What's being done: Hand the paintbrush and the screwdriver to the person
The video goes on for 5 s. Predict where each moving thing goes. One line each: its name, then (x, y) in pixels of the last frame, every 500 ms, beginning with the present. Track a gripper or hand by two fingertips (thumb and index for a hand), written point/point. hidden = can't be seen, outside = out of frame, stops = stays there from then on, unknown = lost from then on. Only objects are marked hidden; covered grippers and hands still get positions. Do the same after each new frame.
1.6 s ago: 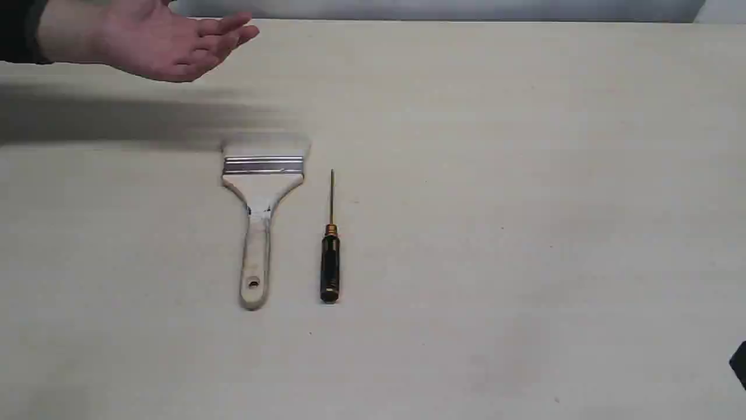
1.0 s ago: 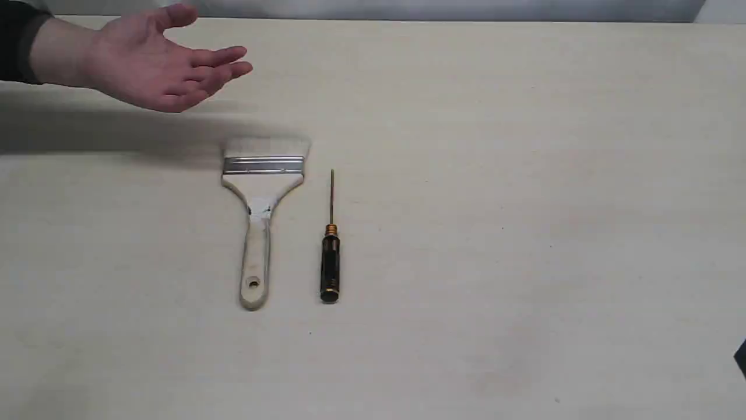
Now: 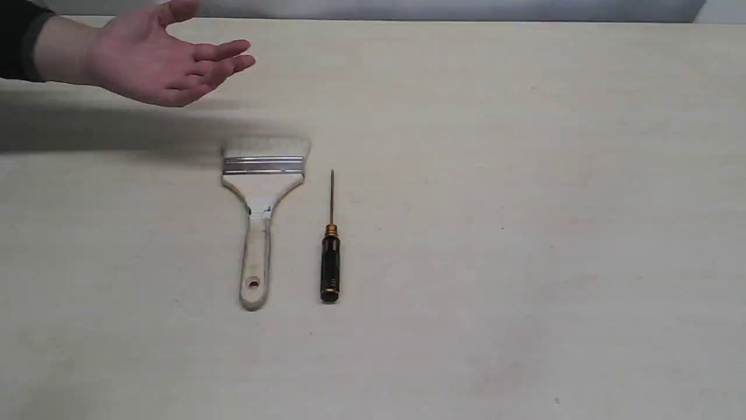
robot's right gripper: outside outside outside (606, 14)/outside outside (429, 27)/(474, 1) (323, 135)/(380, 108) (319, 185)/(373, 167) (309, 227)/(358, 213) (321, 259)/(352, 249) (328, 259)/(346, 251)

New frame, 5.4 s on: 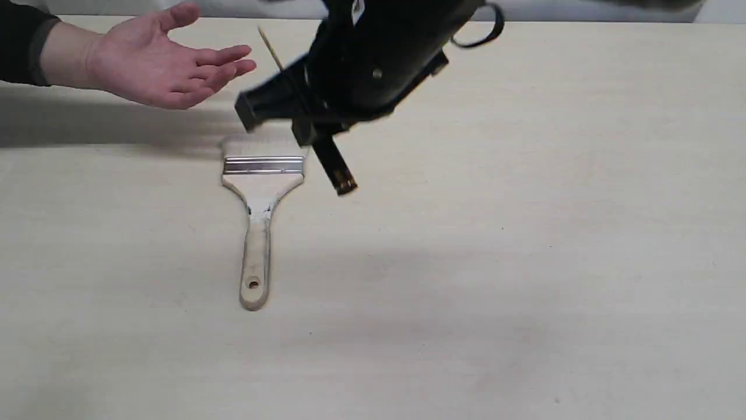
wide wooden paintbrush: (263, 219) (263, 219) (263, 219) (263, 219) (263, 219) (263, 219) (265, 215) (269, 204) (234, 161) (173, 94) (112, 27)
black and gold screwdriver: (307, 113) hidden (122, 12) (134, 64) (133, 77) hidden hidden hidden hidden hidden hidden
person's hand: (197, 12)/(249, 50) (197, 5)/(251, 43) (196, 14)/(249, 50) (179, 37)/(231, 74) (160, 47)/(206, 83) outside outside (186, 0)/(251, 20) (190, 2)/(251, 29) (195, 5)/(251, 42) (200, 8)/(251, 55)
robot's right gripper: (296, 137)/(318, 130) outside (113, 37)/(134, 32) (91, 69)/(151, 54) (165, 83)/(234, 73) (210, 164)/(268, 150) (231, 236)/(284, 223) (256, 215)/(291, 208) (263, 213)/(292, 203) (199, 220)/(228, 203) (89, 61)/(133, 44)

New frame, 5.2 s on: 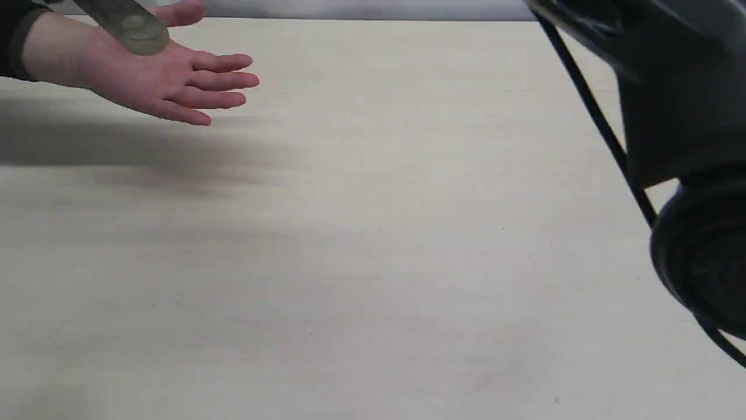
wide wooden paintbrush: (87, 0) (107, 87) (122, 85) hidden hidden hidden hidden hidden hidden hidden hidden
person's hand: (202, 9)/(251, 61) (189, 37)/(245, 91) (181, 64)/(223, 139) outside outside outside outside outside outside outside outside
robot's right gripper: outside (110, 103)/(148, 79) (198, 81)/(207, 73) outside outside outside outside outside outside outside outside

